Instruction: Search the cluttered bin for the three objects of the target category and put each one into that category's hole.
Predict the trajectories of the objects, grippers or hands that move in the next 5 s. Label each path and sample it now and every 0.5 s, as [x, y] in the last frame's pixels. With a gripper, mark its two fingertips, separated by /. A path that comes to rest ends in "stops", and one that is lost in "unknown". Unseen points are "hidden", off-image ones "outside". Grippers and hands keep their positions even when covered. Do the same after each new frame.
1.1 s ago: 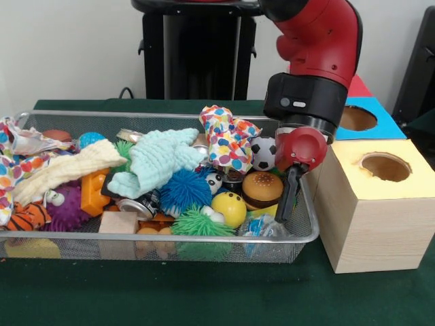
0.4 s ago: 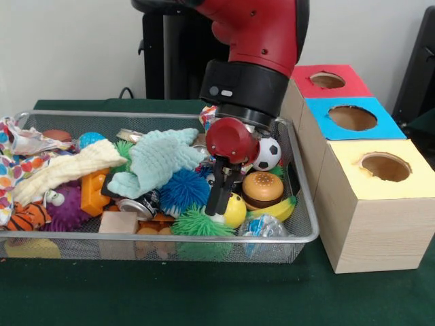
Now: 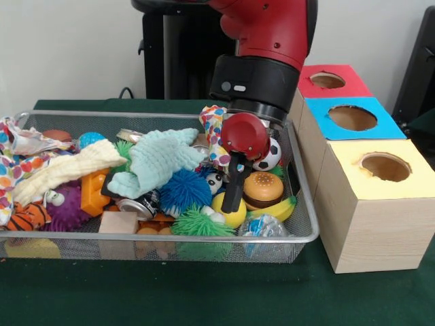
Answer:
gripper: [234, 209]/[231, 210] [247, 208]/[245, 209] [261, 207]/[262, 208] [277, 207]/[281, 209] [276, 209]/[281, 211] [274, 209]/[278, 212] [274, 210]/[279, 213] [281, 209]/[286, 211] [283, 210]/[287, 213] [275, 219]/[275, 221] [269, 222]/[265, 225]

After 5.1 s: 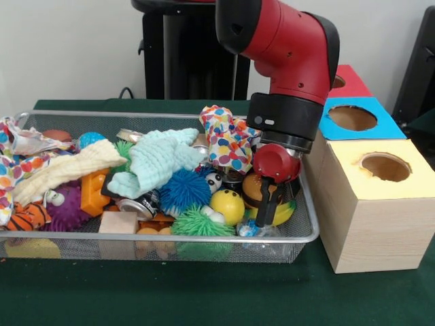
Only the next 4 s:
gripper: [269, 222]/[264, 224] [270, 223]/[263, 225] [276, 224]/[268, 226] [279, 223]/[271, 225] [280, 221]/[270, 223] [281, 220]/[271, 222] [280, 221]/[270, 223] [277, 224]/[266, 227] [276, 232]/[265, 236]

